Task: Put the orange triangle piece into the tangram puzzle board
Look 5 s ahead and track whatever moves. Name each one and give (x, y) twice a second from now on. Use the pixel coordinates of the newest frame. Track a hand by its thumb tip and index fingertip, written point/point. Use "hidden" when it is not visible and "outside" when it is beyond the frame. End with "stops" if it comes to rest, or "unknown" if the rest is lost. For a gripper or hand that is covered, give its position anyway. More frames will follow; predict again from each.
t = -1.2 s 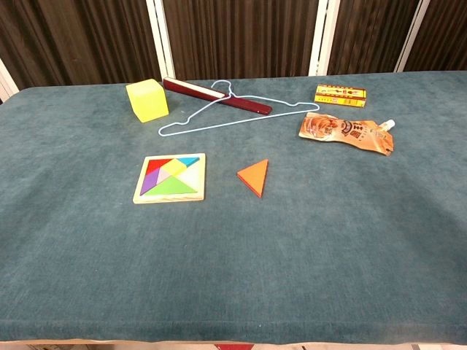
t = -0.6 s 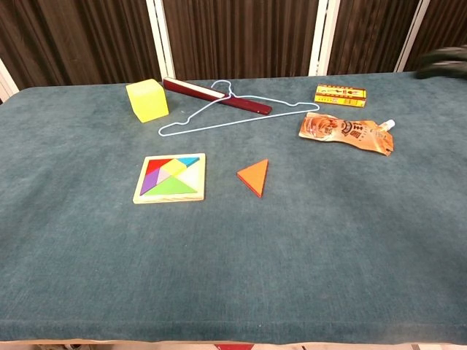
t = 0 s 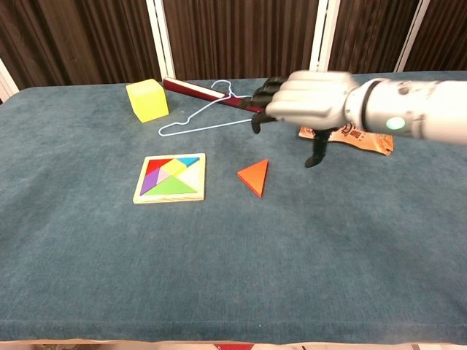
orange triangle piece: (255, 176) (255, 176) (258, 178) (261, 181) (239, 163) (201, 139) (188, 152) (182, 168) (185, 166) (188, 169) (188, 174)
five-fingered robot hand: (307, 165)/(257, 132) (286, 179)/(246, 157) (277, 182)/(252, 167) (276, 181)/(258, 169) (253, 163)/(239, 150) (216, 139)/(202, 125) (202, 147)/(187, 138) (197, 159)/(181, 154) (200, 157)/(184, 152) (202, 160)/(186, 154) (201, 165)/(186, 159)

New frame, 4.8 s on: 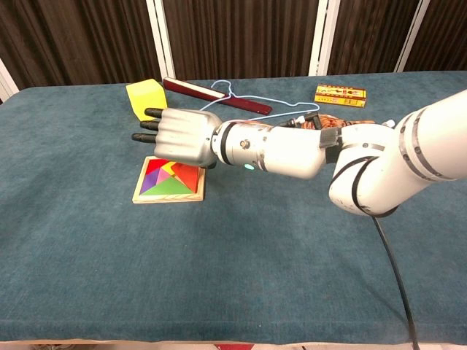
five-fingered robot hand: (201, 165)/(185, 160) (201, 165)/(186, 159) (202, 163)/(186, 157) (205, 149)/(193, 144) (206, 155)/(198, 153) (203, 161)/(196, 159) (203, 163)/(195, 160) (203, 167)/(192, 163) (202, 167)/(188, 161) (207, 138)/(163, 109) outside

